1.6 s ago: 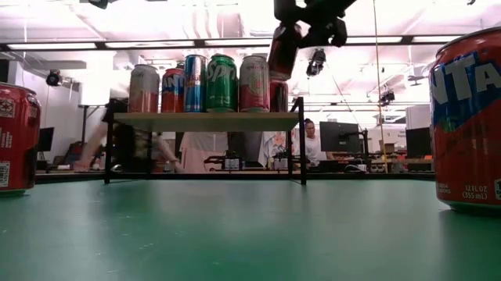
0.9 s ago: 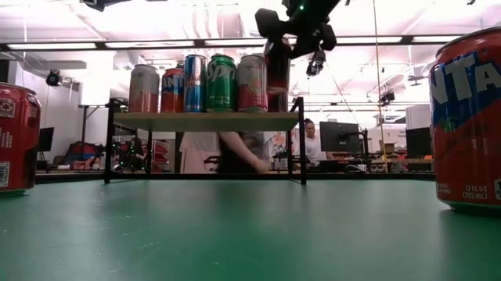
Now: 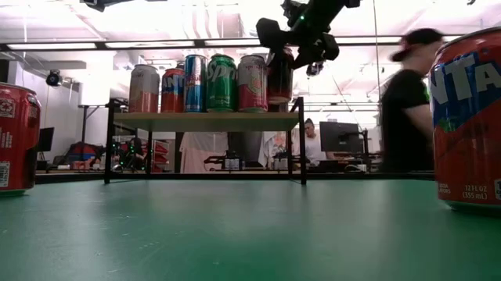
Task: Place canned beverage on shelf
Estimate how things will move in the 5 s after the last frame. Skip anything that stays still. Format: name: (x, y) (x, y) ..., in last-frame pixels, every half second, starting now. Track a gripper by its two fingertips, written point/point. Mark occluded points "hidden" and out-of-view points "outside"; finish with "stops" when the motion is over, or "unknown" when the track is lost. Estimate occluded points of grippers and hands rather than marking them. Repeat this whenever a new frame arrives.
dark red soda can: (280, 76) (281, 78) (282, 80) (282, 82) stops
robot's right gripper: (269, 64)/(288, 68) (270, 66)/(289, 69) (272, 70)/(292, 74) (273, 74)/(293, 76) (273, 76)/(295, 78) (272, 76)/(294, 79) (271, 78)/(292, 81) (271, 78)/(293, 81) (271, 78)/(293, 82) (271, 77)/(292, 81) (269, 74)/(294, 79)

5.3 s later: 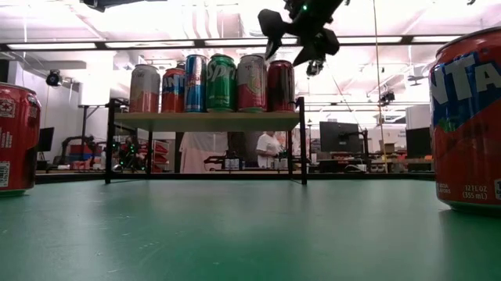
robot's left gripper: outside (162, 0)/(162, 0) (181, 17)/(181, 17) (193, 15)/(193, 15) (194, 16)/(194, 16) (196, 19)/(196, 19) (203, 24)/(203, 24) (203, 14)/(203, 14) stops
robot's right gripper: (266, 59)/(291, 66) (261, 32)/(283, 35) (274, 30)/(282, 32) (279, 45)/(280, 45) (285, 75)/(285, 75) (286, 76)/(286, 76) (288, 79)/(288, 79) (284, 75)/(284, 75) (286, 78)/(286, 78) (280, 88)/(280, 88) (283, 92)/(283, 92)

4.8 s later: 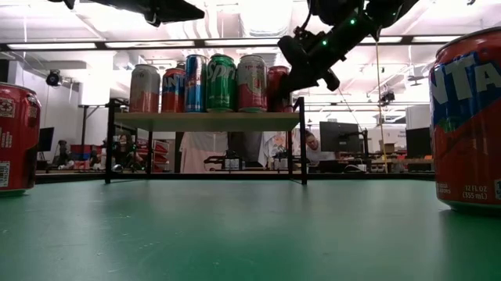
robot's left gripper: (203, 14)/(203, 14) (204, 18)/(204, 18) (200, 18)/(200, 18) (170, 0)/(170, 0) outside outside outside outside outside outside outside
robot's right gripper: (281, 92)/(281, 92) (282, 90)/(282, 90) (280, 84)/(280, 84) (272, 55)/(272, 55) (271, 46)/(271, 47) (269, 41)/(269, 41) (269, 40)/(269, 40) (269, 41)/(269, 41) (269, 41)/(269, 41) (269, 40)/(269, 41) (266, 27)/(266, 27)

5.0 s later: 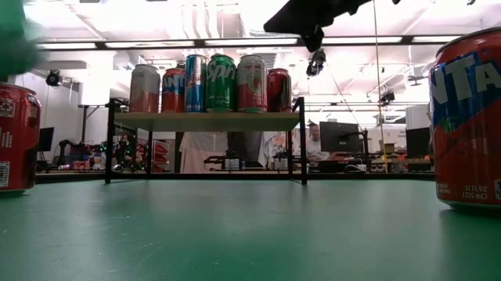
green Sprite can: (13, 36) (125, 17) (217, 5) (225, 16) (227, 16) (228, 14) (230, 10) (231, 7) (223, 10) (217, 14) (217, 15)
robot's right gripper: (266, 27)/(266, 27) outside outside outside/(236, 5) outside/(214, 12) outside/(223, 19) (238, 7)/(238, 27) outside outside/(224, 3) outside/(221, 8) outside/(221, 9)

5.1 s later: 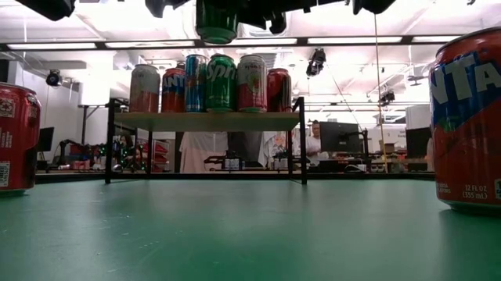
green Sprite can: (217, 16) (219, 23) (220, 20) (220, 17) (217, 19) (217, 21) (204, 27) (195, 41) (207, 40) (211, 38) (214, 39)
robot's left gripper: outside (211, 15)/(216, 1) (214, 10)/outside (214, 5)/outside (215, 3)/outside (216, 3)/outside (203, 3)/outside (197, 30)/(201, 19) (206, 24)/(212, 12) (209, 23)/(216, 11) (202, 28)/(211, 18)
robot's right gripper: outside/(221, 9) (208, 7)/(223, 19) (208, 7)/(223, 19) (207, 4)/(222, 17) (207, 5)/(222, 18) (206, 5)/(223, 20) (210, 5)/(228, 23) outside/(223, 11) (198, 1)/(219, 22) (200, 6)/(218, 22) (203, 7)/(223, 22)

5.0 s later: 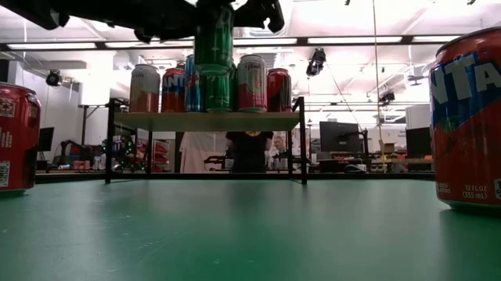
green Sprite can: (214, 39) (214, 45) (211, 71) (216, 75) (217, 80) (217, 81) (218, 81) (220, 81) (223, 81) stops
robot's left gripper: (202, 28)/(211, 18) (180, 34)/(181, 31) (179, 48)/(178, 44) (193, 59)/(195, 58) (204, 79)/(205, 78) (207, 89)/(209, 89) (220, 92)/(222, 92) stops
robot's right gripper: (203, 7)/(223, 22) (204, 16)/(225, 33) (197, 43)/(221, 55) (204, 49)/(228, 59) (204, 60)/(229, 68) (206, 61)/(230, 69) (208, 63)/(232, 71) (209, 64)/(233, 72) (209, 65)/(236, 73) (208, 65)/(234, 73) (207, 63)/(233, 70)

